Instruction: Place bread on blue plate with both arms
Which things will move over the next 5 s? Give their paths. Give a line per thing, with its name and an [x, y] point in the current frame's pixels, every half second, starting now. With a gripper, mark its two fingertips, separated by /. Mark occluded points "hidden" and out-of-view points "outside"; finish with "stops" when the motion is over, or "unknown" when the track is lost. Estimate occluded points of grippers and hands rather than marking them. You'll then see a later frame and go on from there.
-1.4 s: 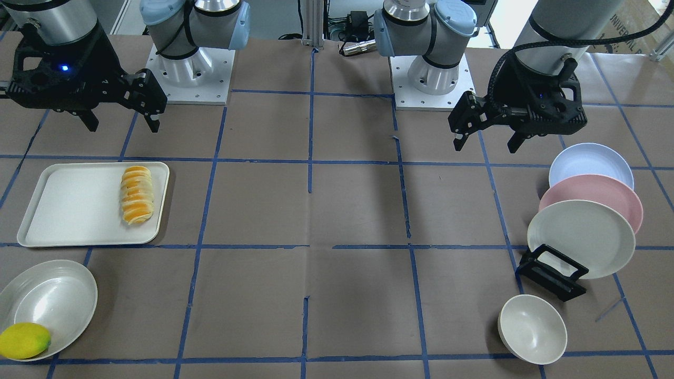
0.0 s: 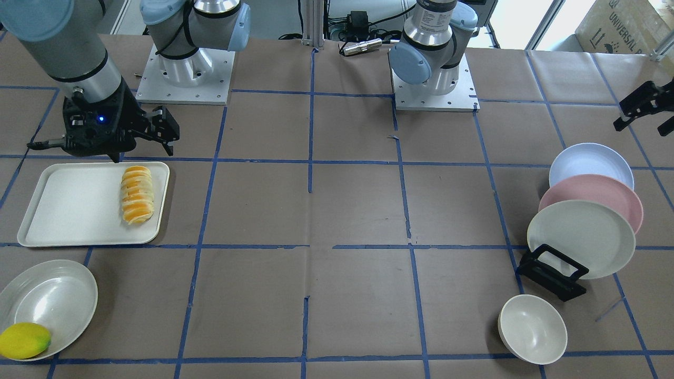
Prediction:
striped bread loaf: [137, 195] [137, 195] [137, 195] [137, 195] [137, 195] [137, 194] [138, 194] [134, 194] [127, 194] [125, 191] [132, 179]
blue plate: [591, 177] [591, 177] [591, 177] [591, 177] [593, 173] [598, 166] [603, 159] [598, 144] [589, 125] [561, 123] [496, 158]
robot's left gripper: [656, 134]/[615, 130] [656, 122]/[630, 118] [640, 150]/[619, 145] [638, 171]/[619, 166] [629, 187]/[611, 181] [622, 189]/[612, 186] [634, 177]/[631, 176] [640, 148]/[637, 148] [629, 120]/[627, 119] [605, 128]/[603, 127] [543, 162]/[540, 161]
robot's right gripper: [169, 152]/[120, 158] [156, 162]/[115, 172] [153, 174]/[115, 186] [152, 180]/[116, 196] [154, 189]/[119, 205] [149, 194]/[112, 207] [152, 196]/[116, 208] [148, 199]/[120, 207] [135, 204]/[130, 205] [113, 199]/[108, 201] [111, 189]/[106, 190]

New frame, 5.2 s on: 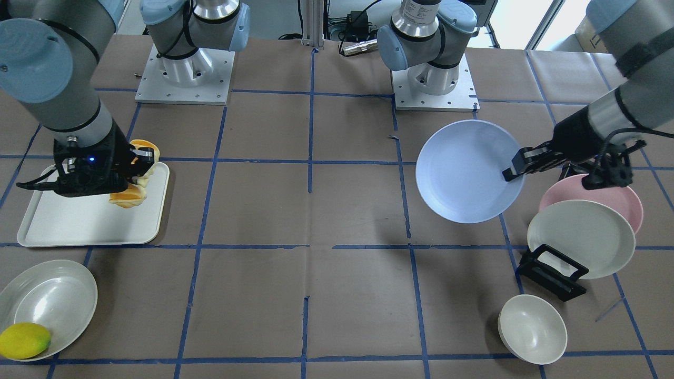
striped bread loaf: [135, 174] [182, 171] [221, 172] [242, 185] [259, 188] [274, 189] [290, 193] [304, 200] [319, 207] [322, 216] [320, 222]
blue plate: [470, 172] [398, 193] [341, 206] [322, 197] [322, 204] [327, 215] stops
robot's left gripper: [510, 176]/[507, 177] [429, 212]/[426, 213] [372, 202]/[368, 203] [355, 197]/[351, 198] [354, 199]/[348, 200] [375, 200]/[349, 206] [444, 215]/[414, 218] [502, 188]/[464, 192] [558, 132]/[510, 137] [550, 126]/[501, 130] [507, 141]/[459, 143]
robot's right gripper: [133, 184]/[128, 184] [179, 176]/[174, 176] [226, 179]/[222, 180] [247, 192]/[243, 192] [258, 195]/[253, 195] [270, 195]/[266, 196] [298, 198]/[294, 199] [306, 202]/[303, 203] [320, 213]/[316, 214] [329, 217]/[316, 221] [339, 212]/[304, 223]

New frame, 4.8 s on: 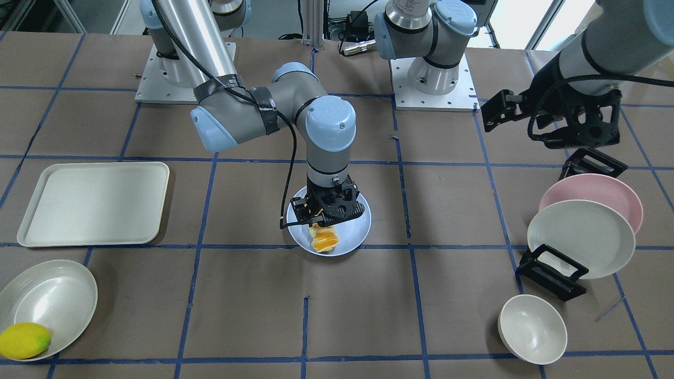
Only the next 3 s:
robot's left gripper: [531, 127]/[482, 129] [488, 160]/[442, 160] [480, 164]/[434, 162] [470, 163]/[424, 163] [465, 157]/[420, 155] [474, 156]/[427, 153] [476, 157]/[429, 153]
robot's right gripper: [336, 215]/[310, 222] [330, 215]/[292, 227] [259, 204]/[208, 211] [194, 155]/[140, 155] [169, 155]/[111, 152] stops

